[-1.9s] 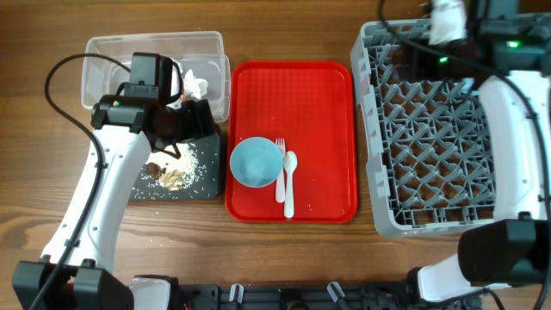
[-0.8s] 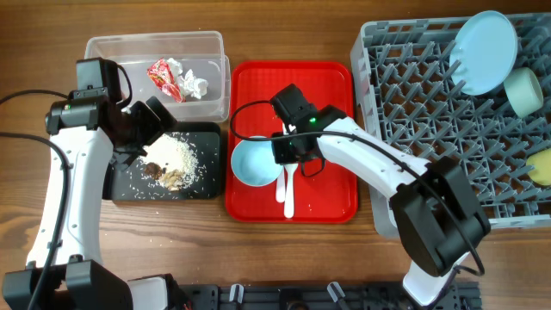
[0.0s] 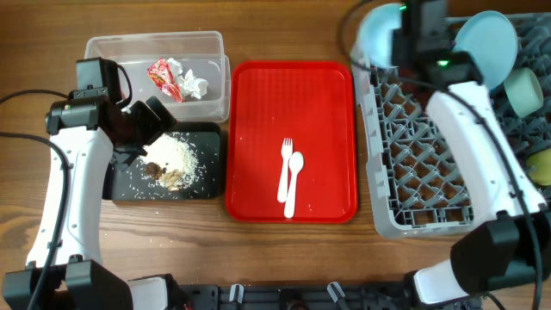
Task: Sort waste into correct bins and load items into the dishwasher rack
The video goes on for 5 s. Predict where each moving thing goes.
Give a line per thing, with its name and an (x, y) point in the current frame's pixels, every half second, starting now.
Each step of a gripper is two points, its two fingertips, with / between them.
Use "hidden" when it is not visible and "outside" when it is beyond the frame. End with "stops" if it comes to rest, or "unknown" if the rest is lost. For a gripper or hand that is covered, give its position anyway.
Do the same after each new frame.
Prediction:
light blue bowl: (383, 34) (443, 45) (419, 63) (402, 75) stops
white plastic spoon: (293, 183) (293, 183) (293, 183) (293, 183) (293, 183) (299, 186) (305, 189) (305, 189) (307, 185) (344, 159) (400, 135)
robot's right gripper: (427, 35)/(427, 35) (482, 37)/(482, 37) (432, 80)/(438, 79) (357, 98)/(384, 96) (294, 170)/(320, 166) (298, 171)/(322, 169) (315, 168)/(337, 169) (304, 178)/(325, 182) (311, 165)/(322, 168) (313, 150)/(325, 151) (396, 106)/(410, 105)

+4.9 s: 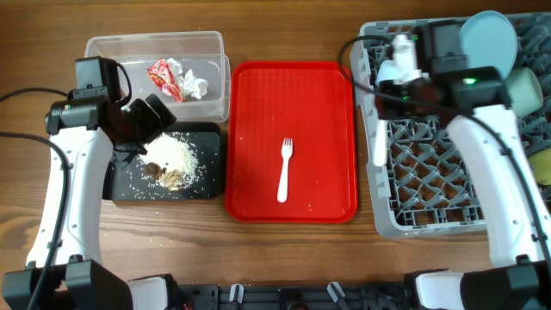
white plastic spoon: (381, 133) (391, 161) (388, 167) hidden hidden hidden hidden (388, 167) stops
white plastic fork: (285, 170) (285, 170) (285, 170) (288, 171) (293, 172) (297, 173) (344, 156) (402, 139) (396, 158) (393, 170) (393, 170)
robot's left gripper: (137, 150)/(170, 120) (137, 150)/(170, 120) (137, 150)/(170, 120) (137, 150)/(170, 120) (137, 150)/(170, 120) (137, 150)/(170, 120) (137, 150)/(170, 120) (150, 146)/(185, 119) (179, 142)/(222, 133) (162, 168)/(207, 163) (141, 184)/(190, 183)
robot's right gripper: (380, 104)/(394, 103) (386, 141)/(405, 140) (340, 112)/(364, 108) (276, 153)/(302, 153) (296, 153)/(313, 154) (298, 154)/(307, 156) (330, 113)/(339, 113) (391, 127)/(403, 127) (371, 113)/(410, 115) (389, 132)/(433, 130) (391, 145)/(436, 141)

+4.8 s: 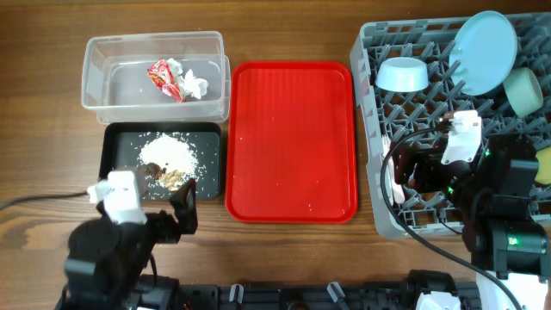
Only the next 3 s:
robot's left gripper: (143, 181)/(192, 180) (144, 197)/(192, 195) (145, 205)/(193, 203) (145, 205)/(193, 203) (145, 205)/(193, 203) (138, 175)/(182, 169) (143, 165)/(185, 161)
robot's right gripper: (392, 146)/(437, 141) (388, 144)/(431, 142) (388, 153)/(440, 139) (378, 163)/(424, 153) stops

